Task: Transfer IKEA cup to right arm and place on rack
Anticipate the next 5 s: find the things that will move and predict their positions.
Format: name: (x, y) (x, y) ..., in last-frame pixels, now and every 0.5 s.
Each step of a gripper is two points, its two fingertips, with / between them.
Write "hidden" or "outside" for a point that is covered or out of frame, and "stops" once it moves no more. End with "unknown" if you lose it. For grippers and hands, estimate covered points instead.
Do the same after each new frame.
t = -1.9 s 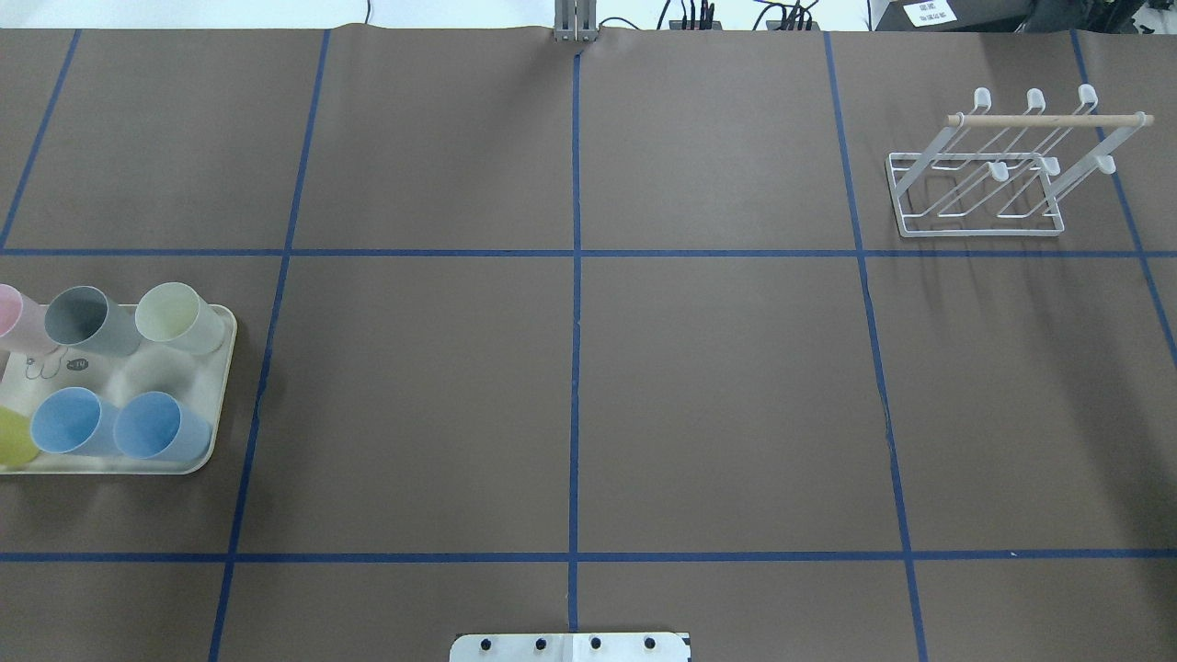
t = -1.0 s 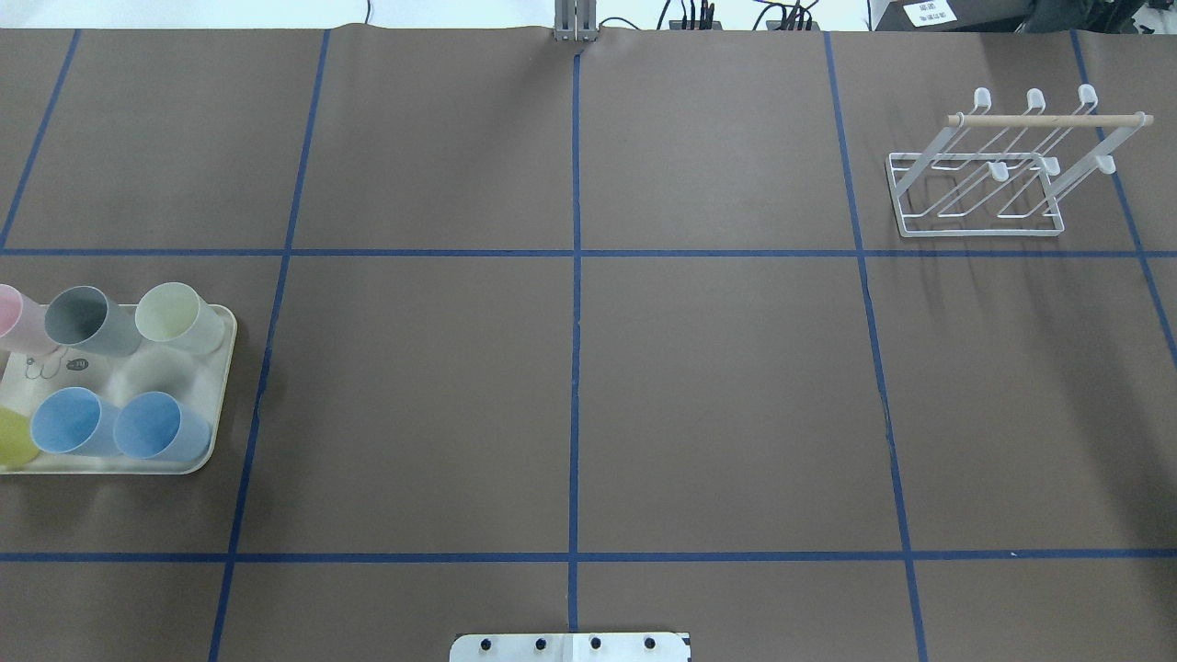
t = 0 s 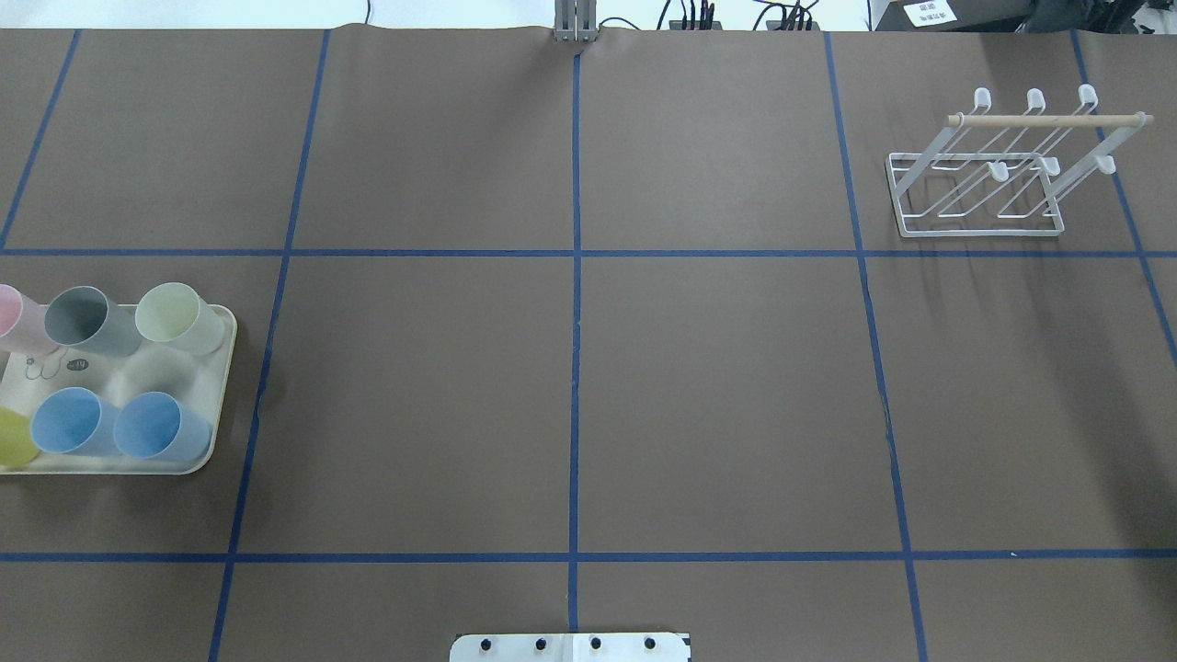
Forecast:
pink cup: (18, 320) (18, 320) (18, 320) (18, 320) (18, 320) (18, 320) (13, 306) (4, 242) (6, 155) (31, 66) (130, 8)
robot's right gripper: outside outside (1067, 216)/(1134, 201) (1012, 226)/(1079, 206) (1004, 229)/(1070, 208) (1002, 229)/(1068, 207) (998, 222)/(1062, 199) (976, 194)/(1036, 161) (925, 165)/(982, 129) (856, 136)/(911, 96) (753, 120)/(809, 73)

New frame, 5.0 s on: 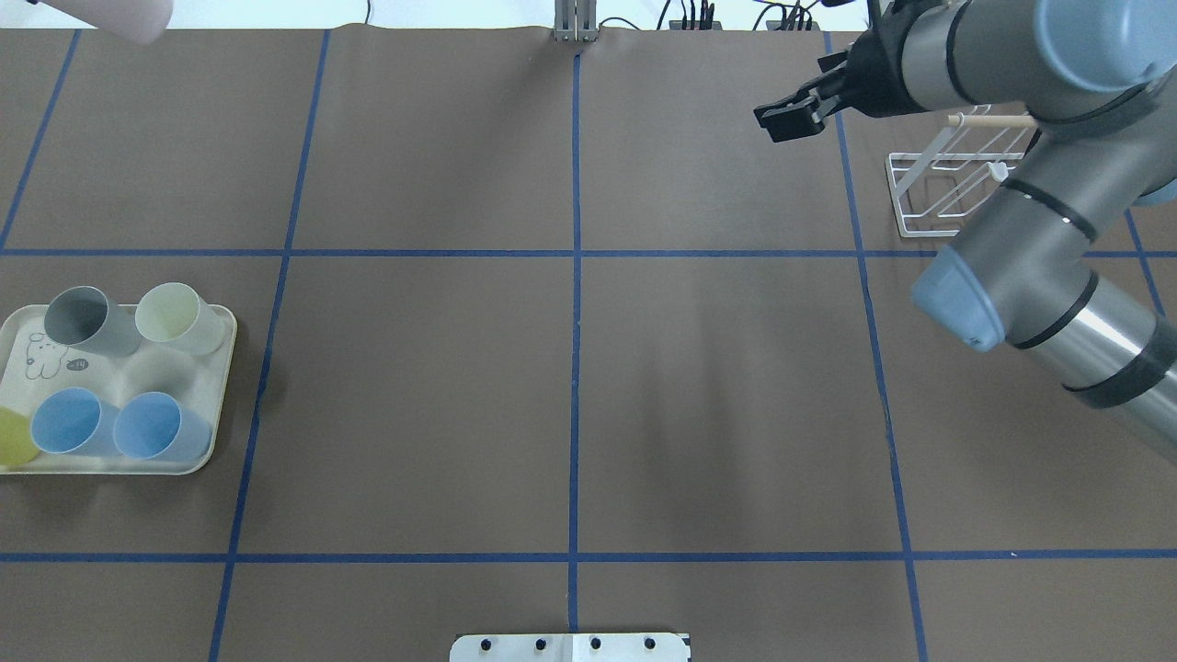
pink cup: (121, 7) (255, 20) (377, 59) (429, 86) (482, 114) (508, 129) (514, 134) (517, 134) (529, 133) (569, 127) (616, 121)
robot's left gripper: outside (186, 9)/(187, 7) (324, 67)/(325, 66) (412, 90)/(414, 88) (445, 129)/(446, 127) (457, 147)/(459, 145) (463, 147)/(464, 146) (466, 147)/(467, 145) (461, 151)/(474, 139) (391, 135)/(460, 61) (288, 118)/(352, 69)
robot's right gripper: (760, 119)/(817, 73) (640, 157)/(692, 101) (566, 197)/(616, 133) (509, 213)/(565, 146) (495, 208)/(554, 139) (500, 200)/(557, 127) (501, 192)/(549, 128) (504, 185)/(544, 131) (510, 188)/(549, 134) (526, 190)/(566, 138) (610, 172)/(649, 123)

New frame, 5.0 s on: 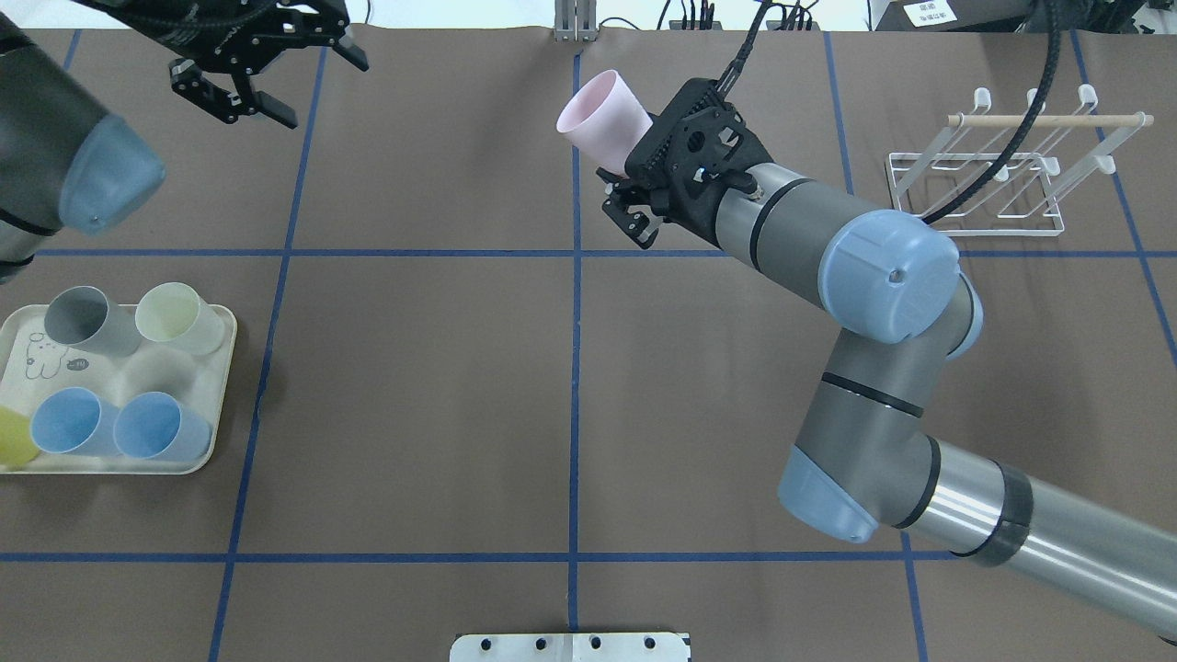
pink cup: (607, 121) (747, 116) (891, 110) (1076, 113) (1150, 128) (1134, 143) (1117, 142) (1096, 135) (1078, 131) (1068, 146) (1055, 159)
robot's left gripper: (296, 117)/(360, 66) (192, 146)/(258, 123) (152, 156)/(218, 143) (120, 145)/(187, 138) stops
robot's right gripper: (603, 173)/(642, 124) (734, 158)/(765, 102) (920, 140)/(932, 78) (1128, 119)/(1110, 63) outside outside/(1158, 89) (1172, 127)/(1115, 103) (1139, 121)/(1083, 99) (1126, 119)/(1070, 98) (1116, 134)/(1062, 113) (1102, 146)/(1049, 125)

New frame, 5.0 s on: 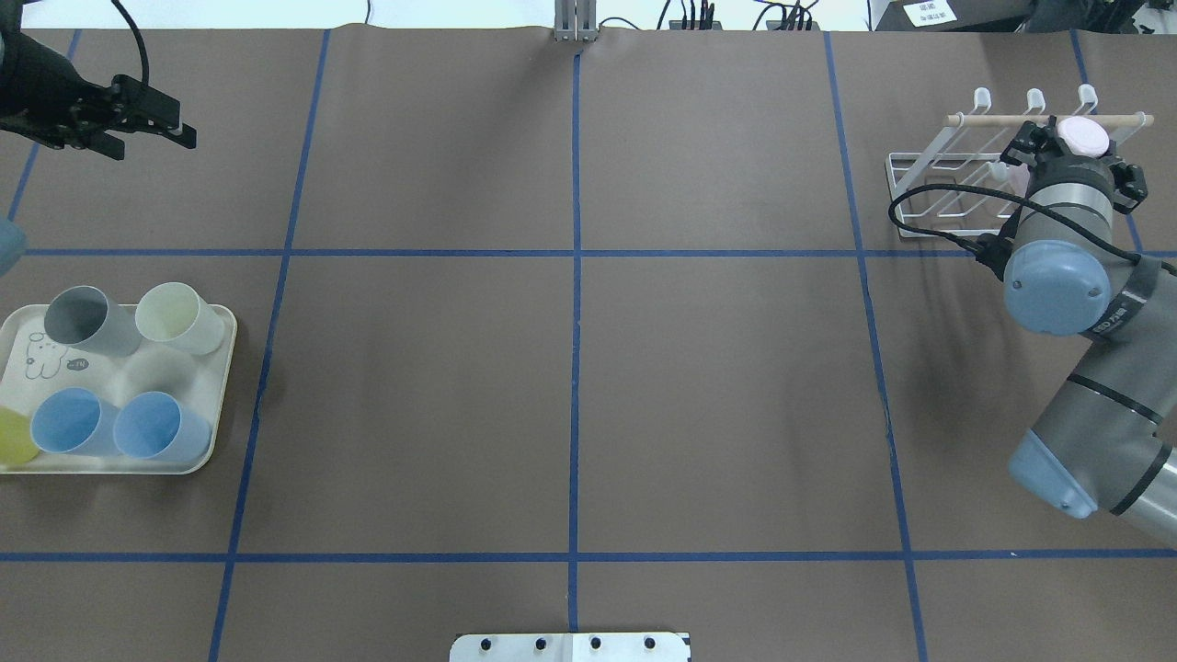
pink cup: (1056, 158) (1039, 178) (1028, 191) hidden hidden hidden hidden hidden hidden hidden (1028, 191)
grey cup: (92, 322) (92, 322) (92, 322) (92, 322) (92, 322) (92, 322) (92, 322) (91, 320) (73, 301) (76, 214) (150, 84)
robot's left gripper: (124, 150)/(191, 141) (124, 150)/(191, 141) (122, 150)/(189, 140) (70, 163)/(139, 158) outside/(41, 220) outside/(49, 279) (17, 297)/(85, 303) (47, 309)/(66, 311) (45, 302)/(47, 302) (15, 210)/(17, 210) (100, 89)/(102, 88)
robot's right gripper: (1104, 146)/(1050, 124) (1102, 151)/(1030, 123) (1089, 136)/(1016, 103) (1048, 142)/(1000, 86) (938, 200)/(963, 124) (846, 227)/(900, 170) (810, 234)/(865, 180) (807, 233)/(861, 179) (798, 229)/(853, 175) (770, 201)/(827, 144) (720, 175)/(777, 114)

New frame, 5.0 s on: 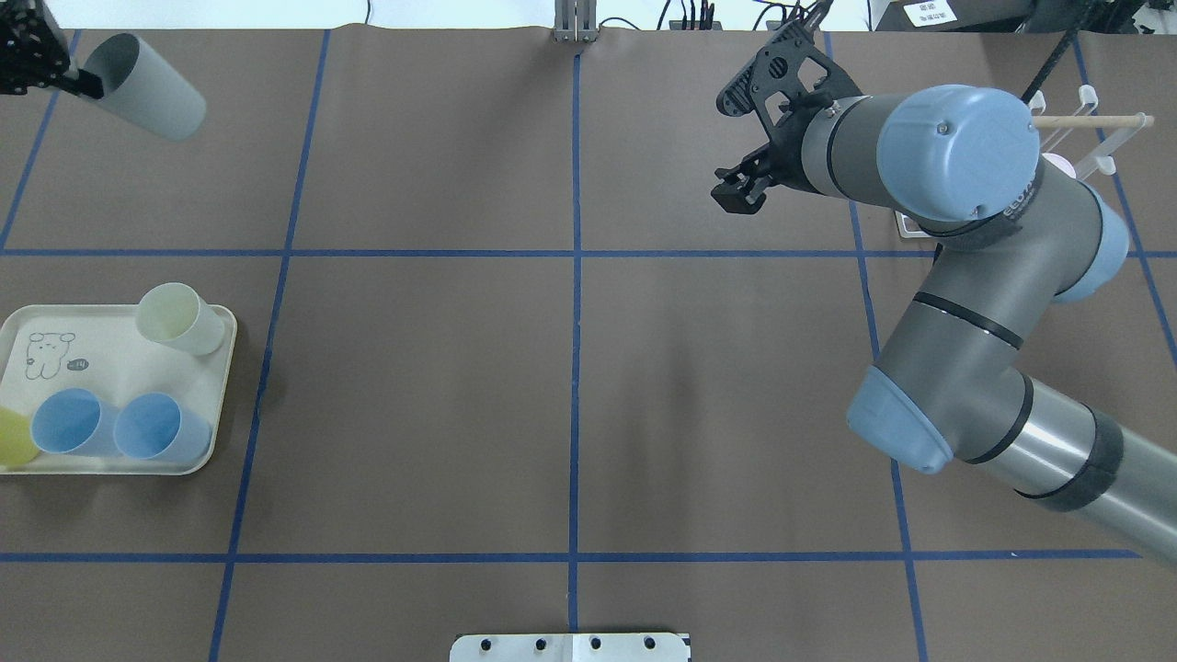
grey cup: (142, 85) (269, 77) (388, 85) (457, 119) (481, 140) (497, 145) (499, 145) (503, 148) (505, 150) (511, 152) (519, 152)
robot's left gripper: (93, 95)/(95, 94) (210, 57)/(211, 56) (349, 103)/(350, 101) (418, 136)/(421, 134) (434, 150)/(436, 149) (449, 155)/(451, 153) (453, 155)/(456, 153) (457, 158)/(459, 156) (461, 158)/(463, 157) (454, 163)/(473, 145) (394, 143)/(459, 79)
robot's right gripper: (725, 176)/(782, 116) (656, 159)/(713, 102) (570, 180)/(629, 124) (504, 204)/(556, 142) (491, 211)/(540, 143) (488, 203)/(536, 138) (490, 197)/(530, 142) (491, 194)/(528, 143) (490, 195)/(528, 144) (495, 201)/(532, 150) (508, 196)/(544, 146)

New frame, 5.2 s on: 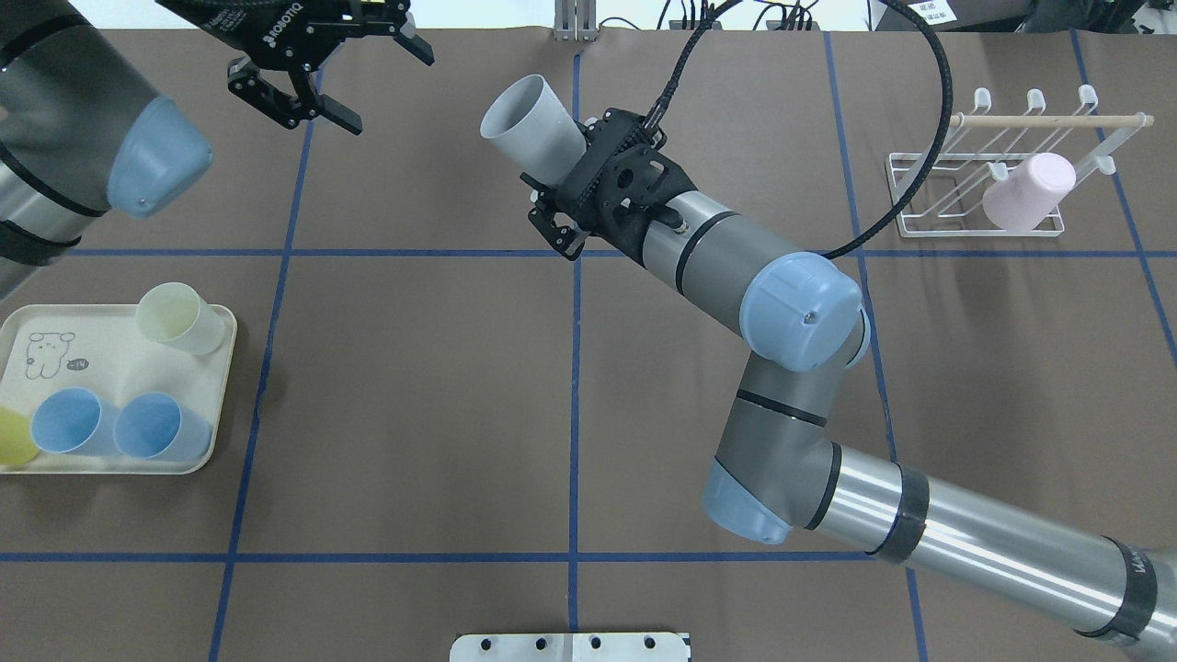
grey cup: (535, 131) (610, 82) (758, 29) hidden hidden (1052, 13) (1058, 19) (1054, 32) (1049, 51) (1045, 62) (1040, 70)
robot's left gripper: (363, 124)/(428, 62) (293, 133)/(353, 87) (278, 143)/(339, 101) stops
robot's right gripper: (527, 178)/(563, 129) (609, 136)/(642, 86) (796, 71)/(814, 9) (969, 5)/outside outside outside outside (1126, 4)/outside (1120, 25)/(1074, 0) (1109, 41)/(1063, 17) (1107, 48)/(1061, 24)

